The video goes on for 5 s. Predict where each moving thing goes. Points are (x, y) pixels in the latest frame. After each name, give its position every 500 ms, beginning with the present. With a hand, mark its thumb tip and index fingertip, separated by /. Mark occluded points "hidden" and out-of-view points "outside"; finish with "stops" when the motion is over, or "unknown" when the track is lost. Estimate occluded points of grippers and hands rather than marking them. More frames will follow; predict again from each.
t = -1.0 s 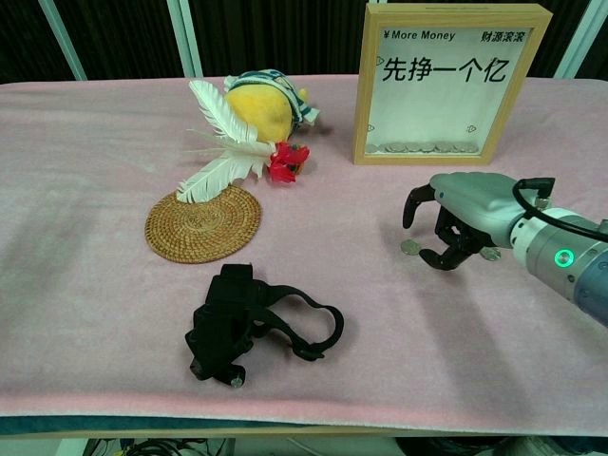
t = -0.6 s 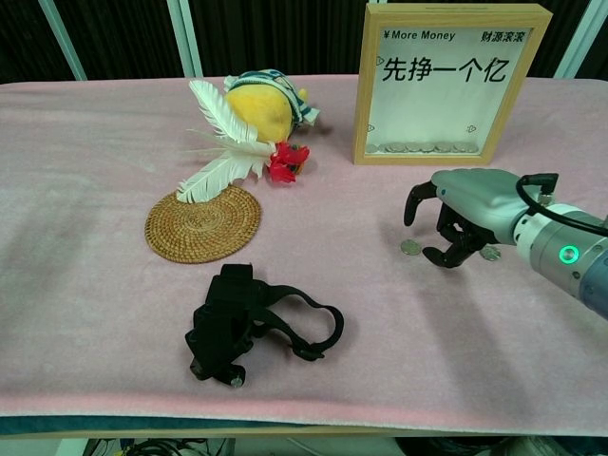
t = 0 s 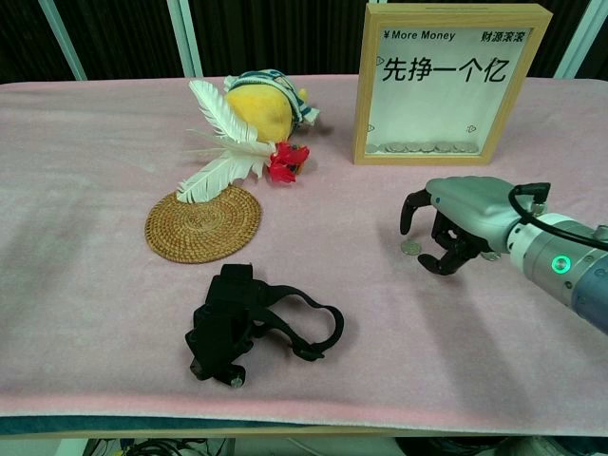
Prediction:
silver coin: (410, 247) (410, 247) (410, 247) (411, 248) (412, 248) (416, 250) (418, 251) (416, 248) (415, 244) (414, 216) (465, 54)
five-fingered robot hand: (420, 257)/(404, 232) (417, 260)/(402, 237) (418, 262)/(403, 238) (419, 262)/(405, 244) (418, 261)/(406, 245) (419, 261)/(410, 248) (416, 258)/(412, 250) (415, 251)/(412, 246) (417, 248)/(414, 242) (415, 220)/(413, 213) (468, 58)/(466, 51)

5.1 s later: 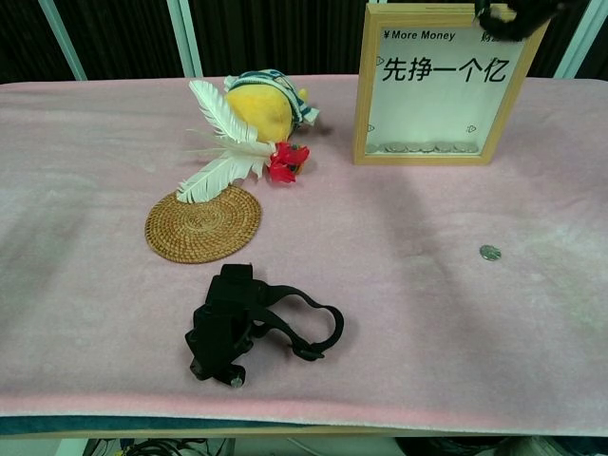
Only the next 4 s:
silver coin: (478, 15) hidden hidden hidden (464, 1) (466, 3) (448, 85) (434, 139) (434, 139)
five-fingered robot hand: (482, 19)/(479, 11) outside outside outside outside (469, 5)/(466, 0) (472, 5)/(468, 1) outside outside

